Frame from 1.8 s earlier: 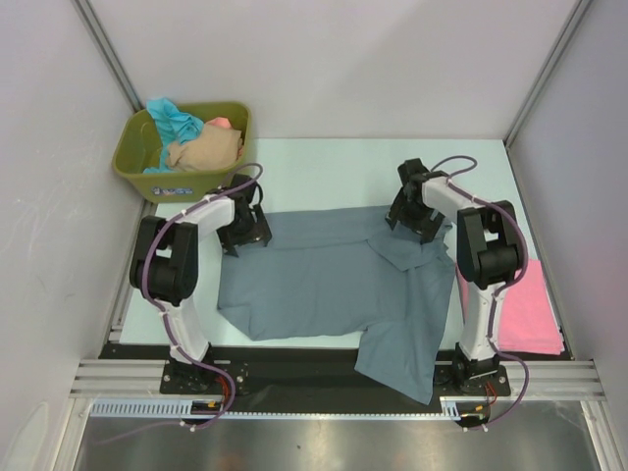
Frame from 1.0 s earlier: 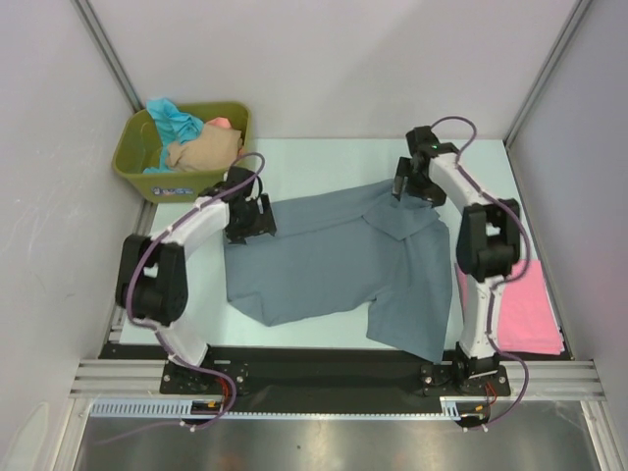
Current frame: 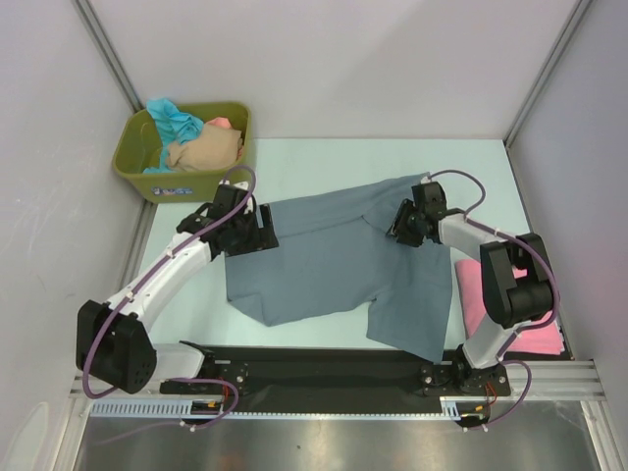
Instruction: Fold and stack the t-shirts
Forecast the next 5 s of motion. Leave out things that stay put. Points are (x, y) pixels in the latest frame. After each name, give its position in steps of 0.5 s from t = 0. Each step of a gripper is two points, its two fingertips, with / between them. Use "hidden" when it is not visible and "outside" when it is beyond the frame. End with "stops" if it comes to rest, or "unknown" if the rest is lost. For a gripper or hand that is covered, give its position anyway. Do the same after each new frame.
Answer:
robot's left gripper: (250, 250)/(277, 244) (251, 248)/(279, 242) (250, 249)/(278, 244) (251, 247)/(279, 242) (252, 252)/(280, 246) (253, 250)/(280, 244) (257, 246)/(282, 242) (299, 242)/(322, 244) (299, 246)/(322, 249) stops
robot's right gripper: (387, 235)/(397, 240) (392, 238)/(403, 245) (393, 226)/(403, 234) (391, 215)/(395, 225) (392, 216)/(392, 217) (402, 229)/(409, 240) (427, 191)/(438, 199) (436, 234)/(441, 238) (432, 234)/(436, 239) (433, 232)/(435, 234) (441, 233)/(441, 233)

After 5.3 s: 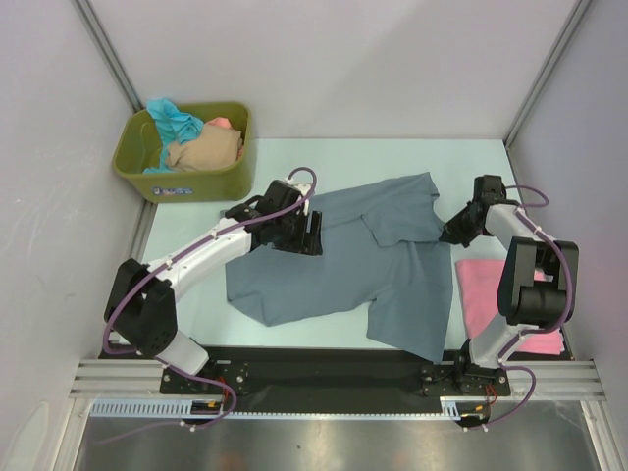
robot's left gripper: (299, 249)/(321, 252) (293, 249)/(316, 253) (278, 244)/(302, 247) (275, 242)/(299, 245) (275, 243)/(299, 246) (271, 245)/(294, 247) (258, 247)/(282, 245) (261, 269)/(284, 271) (259, 289)/(276, 289) (263, 293)/(268, 293) (261, 291)/(261, 291)
robot's right gripper: (442, 239)/(442, 239) (442, 245)/(445, 249) (434, 174)/(443, 182) (426, 167)/(433, 173) (426, 173)/(431, 178) (430, 171)/(430, 171) (434, 149)/(442, 154) (439, 162)/(456, 170) (413, 254)/(429, 261) (425, 275)/(441, 283) (438, 305)/(447, 313)

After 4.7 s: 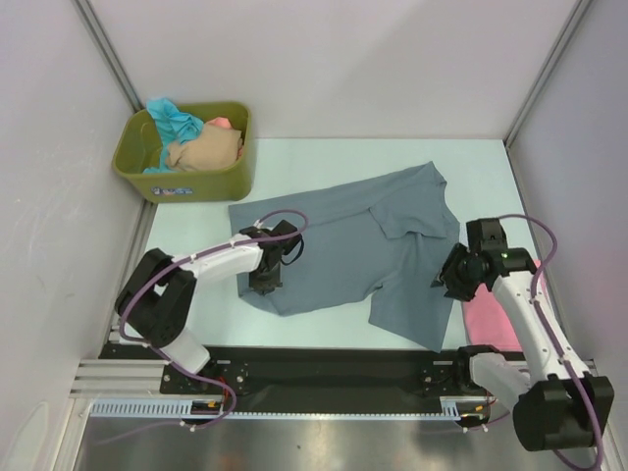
grey-blue t-shirt: (357, 252) (357, 252) (357, 252) (357, 252) (356, 254) (354, 258) (350, 251) (345, 235) (345, 233) stops
robot's left gripper: (263, 292)/(263, 292) (262, 292)/(262, 292) (264, 293)/(264, 293) (261, 293)/(261, 293) (246, 309)/(246, 309) (225, 317)/(225, 317) (235, 302)/(235, 302) (232, 274)/(232, 274) (232, 253)/(232, 253) (228, 246)/(228, 246) (222, 243)/(222, 243)
robot's right gripper: (432, 285)/(445, 293) (441, 309)/(450, 317) (443, 312)/(451, 319) (447, 311)/(447, 311) (461, 299)/(461, 299) (455, 305)/(455, 305) (457, 245)/(457, 245) (447, 211)/(447, 211) (438, 202)/(438, 202) (432, 197)/(432, 197) (429, 204)/(429, 204)

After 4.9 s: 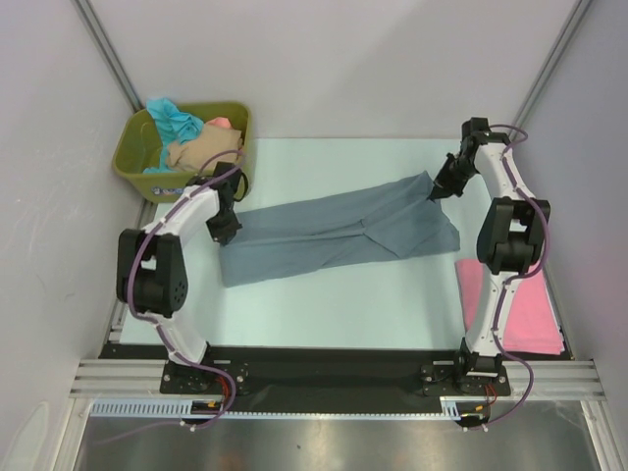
grey-blue t-shirt: (343, 230) (337, 234) (341, 251) (340, 260) (338, 263) (333, 254) (334, 245) stops
robot's left gripper: (224, 243)/(224, 243) (217, 276)/(217, 276) (224, 305)/(224, 305) (213, 318)/(213, 318) (208, 318)/(208, 318) (216, 314)/(217, 313) (212, 275)/(213, 275) (208, 258)/(220, 254) (213, 284)/(223, 279) (215, 282)/(222, 278) (217, 282)/(219, 281)
robot's right gripper: (429, 199)/(429, 199) (435, 236)/(435, 236) (442, 284)/(442, 284) (449, 303)/(449, 303) (445, 306)/(445, 306) (442, 245)/(442, 245) (433, 216)/(433, 216) (425, 206)/(425, 206) (421, 215)/(421, 215) stops

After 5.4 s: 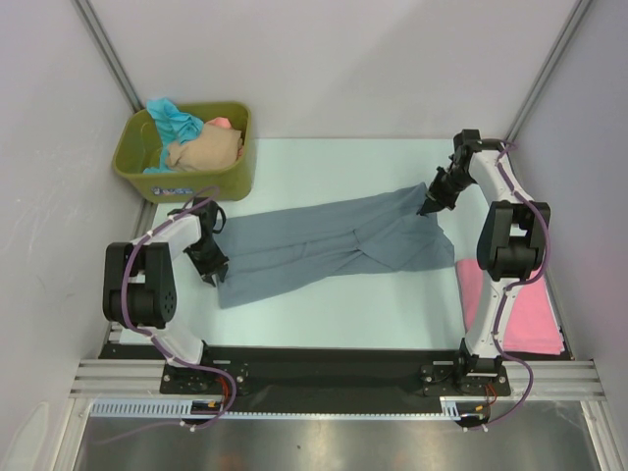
robot's left gripper: (214, 284)/(220, 281) (216, 282)/(216, 282) (205, 265)/(205, 265) (206, 251)/(206, 251) (207, 246)/(207, 246) (208, 251)/(208, 251) (188, 257)/(214, 246) (208, 296)/(229, 279) (213, 299)/(230, 284) (219, 291)/(224, 287) (211, 289)/(211, 289)
robot's right gripper: (419, 214)/(419, 214) (418, 214)/(418, 214) (418, 212)/(418, 212) (415, 206)/(415, 206) (414, 200)/(414, 200) (413, 201)/(413, 201) (424, 206)/(435, 214) (437, 247)/(450, 258) (434, 244)/(445, 255) (434, 250)/(446, 262) (442, 262)/(442, 262)

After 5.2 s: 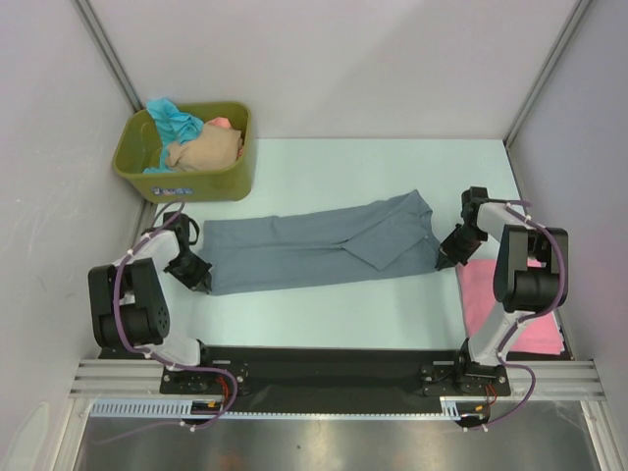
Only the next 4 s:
grey-blue t-shirt: (325, 246) (325, 250) (325, 250) (325, 250) (325, 250) (323, 250) (334, 238) (349, 224) (349, 224)
robot's left gripper: (207, 291)/(207, 291) (187, 311)/(203, 292) (184, 271)/(207, 258) (204, 277)/(214, 272) (203, 299)/(209, 294) (205, 268)/(221, 255) (229, 247)/(248, 239) (243, 236)/(265, 233) (238, 245)/(260, 241)
robot's right gripper: (439, 268)/(439, 268) (438, 261)/(452, 271) (427, 260)/(442, 275) (427, 266)/(441, 280) (428, 271)/(439, 282) (431, 265)/(436, 272) (444, 220)/(444, 220) (443, 173)/(455, 183) (376, 244)/(390, 253)

